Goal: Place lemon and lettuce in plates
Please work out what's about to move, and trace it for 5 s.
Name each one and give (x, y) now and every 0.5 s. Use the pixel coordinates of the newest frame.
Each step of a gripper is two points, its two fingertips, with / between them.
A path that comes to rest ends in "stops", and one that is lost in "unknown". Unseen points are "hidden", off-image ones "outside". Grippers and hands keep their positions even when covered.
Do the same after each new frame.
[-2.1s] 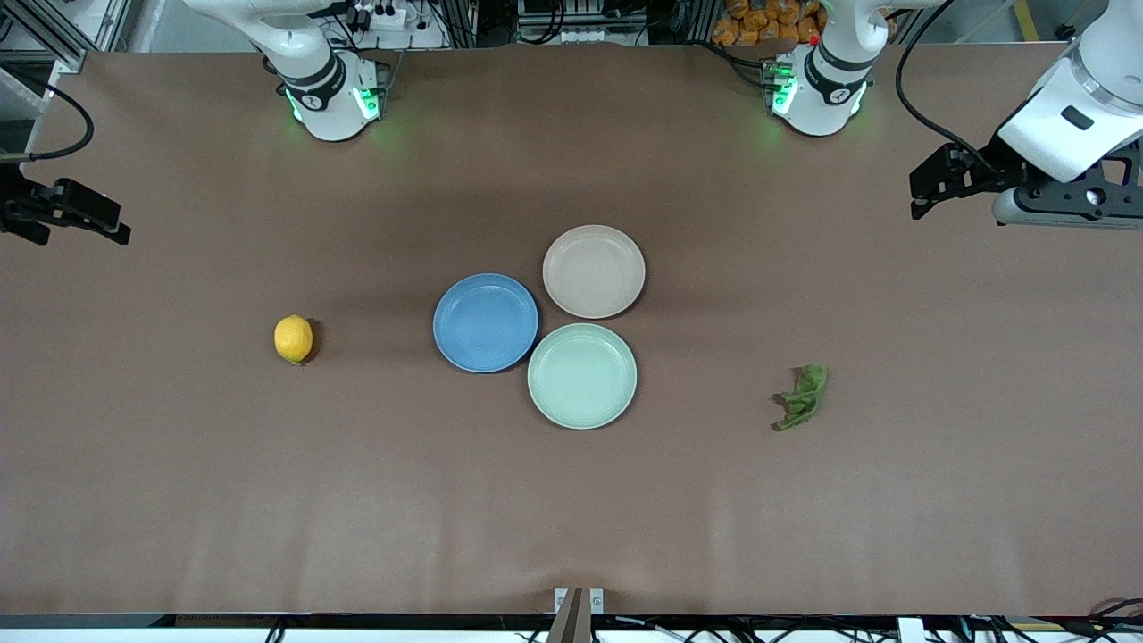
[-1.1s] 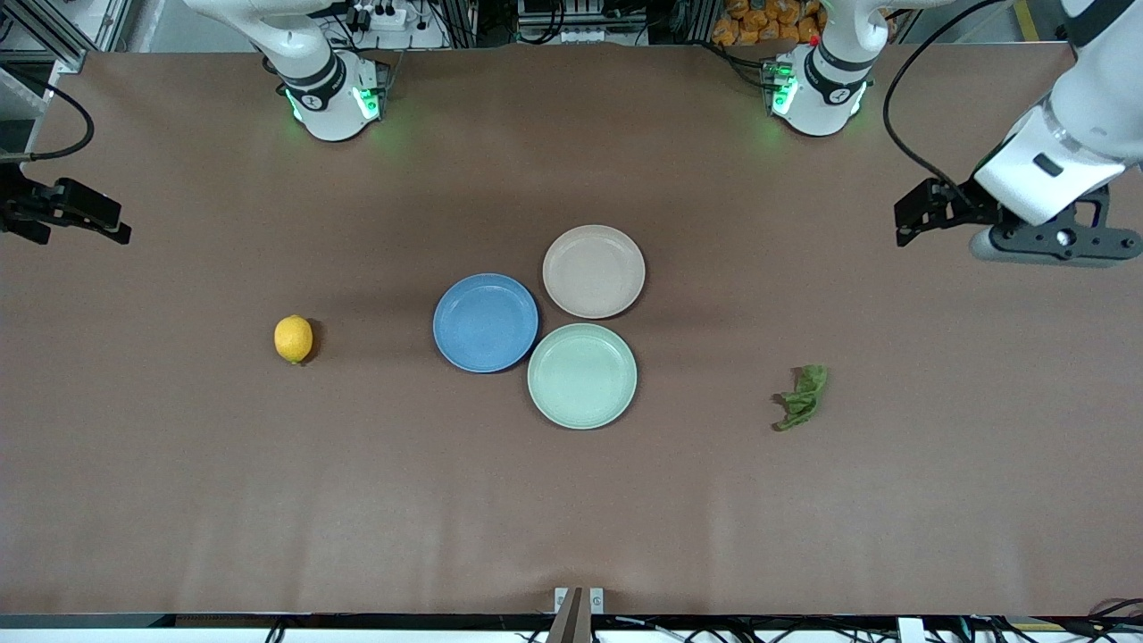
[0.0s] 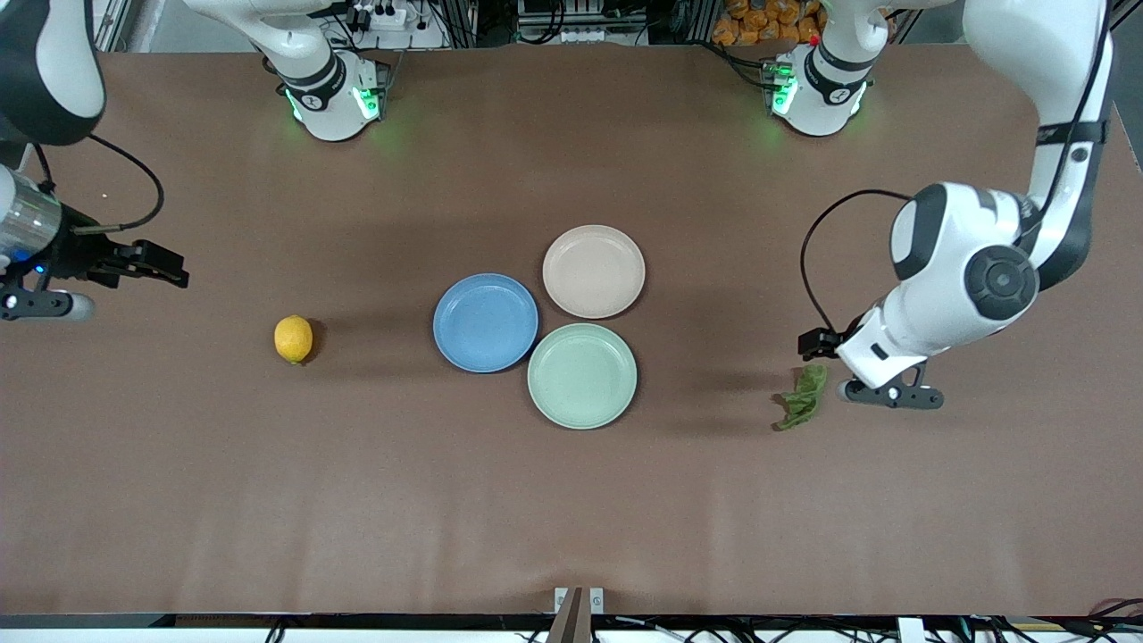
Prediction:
yellow lemon: (293, 338) (293, 338) (293, 338) (293, 338) (293, 338) (293, 338) (293, 339) (293, 339) (295, 340) (293, 345) (316, 348)
green lettuce leaf: (802, 397) (802, 397) (802, 397) (802, 397) (802, 397) hidden hidden (780, 393) (755, 377) hidden hidden
robot's left gripper: (807, 357)/(861, 362) (788, 369)/(840, 380) (780, 381)/(827, 396) (781, 390)/(827, 408) (779, 393)/(819, 409) (791, 400)/(797, 403) (793, 405)/(795, 405) (778, 403)/(779, 403) (744, 373)/(746, 373) (684, 337)/(685, 338) (637, 294)/(639, 294)
robot's right gripper: (121, 281)/(184, 281) (165, 304)/(223, 303) (210, 317)/(263, 316) (232, 324)/(282, 322) (250, 338)/(298, 336) (263, 343)/(309, 342) (274, 345)/(318, 344) (279, 346)/(322, 344) (288, 348)/(317, 347) (285, 351)/(313, 350) (309, 355)/(337, 354)

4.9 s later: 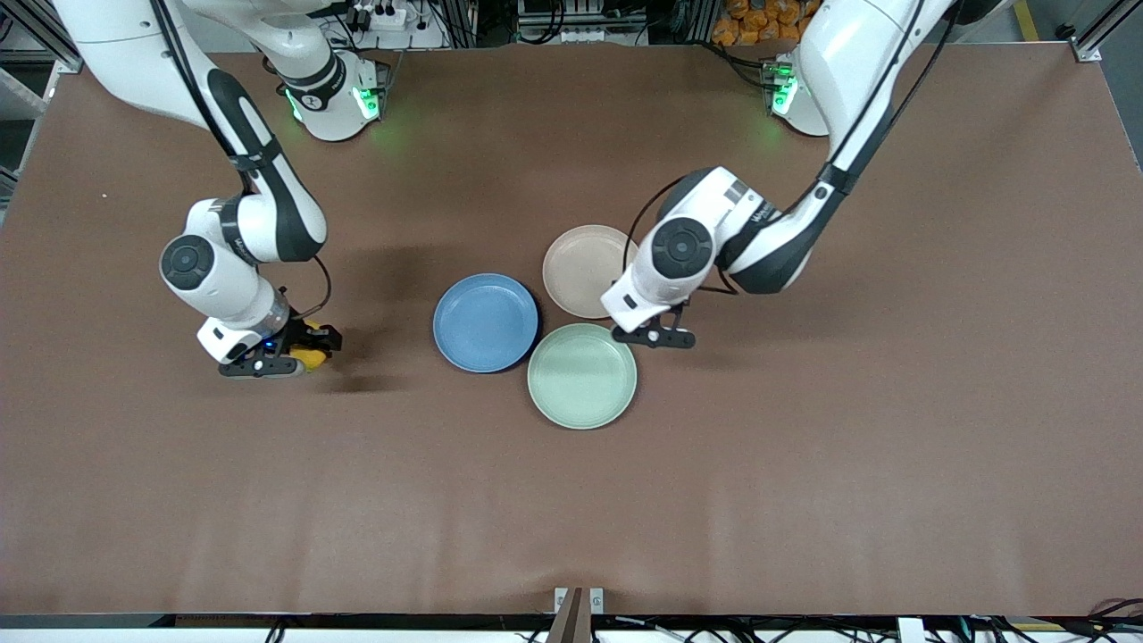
yellow lemon: (309, 348) (363, 343) (414, 333) (455, 331) (473, 325) stops
robot's left gripper: (641, 301)/(643, 301) (610, 257)/(612, 258) (604, 250)/(606, 250) (590, 255)/(595, 255) (573, 265)/(609, 264) (595, 303)/(642, 297) (638, 336)/(687, 329) (699, 360)/(752, 354) (739, 343)/(793, 343) (769, 315)/(823, 319) (815, 309)/(872, 314)
robot's right gripper: (302, 355)/(331, 353) (359, 352)/(387, 352) (410, 335)/(438, 338) (449, 334)/(476, 339) (463, 329)/(490, 333) (458, 327)/(498, 334) (446, 325)/(491, 335) (419, 334)/(468, 343) (348, 352)/(402, 358) (258, 350)/(316, 350) (177, 342)/(240, 343)

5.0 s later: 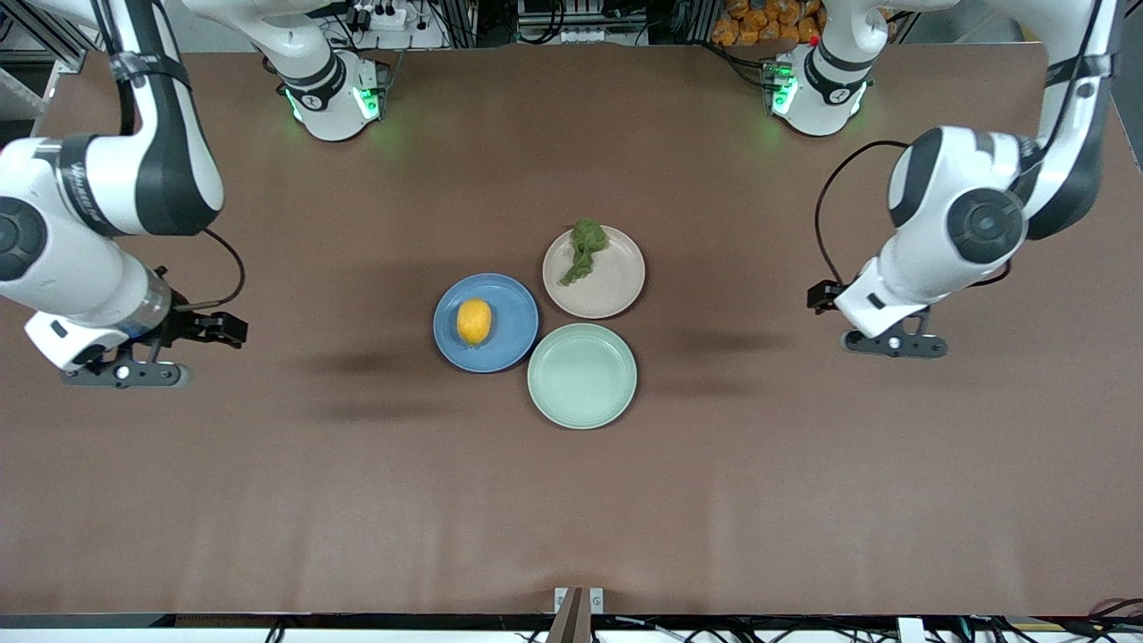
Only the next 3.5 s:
robot's left gripper: (819, 310)/(877, 314) (891, 316)/(957, 315) (938, 288)/(1012, 287) (964, 248)/(1039, 246) (980, 239)/(1056, 235) stops
robot's right gripper: (173, 341)/(237, 342) (128, 305)/(196, 309) (94, 270)/(167, 275) (61, 251)/(135, 259) (54, 247)/(128, 255) (55, 246)/(129, 254) (52, 244)/(126, 252) (48, 239)/(123, 247)

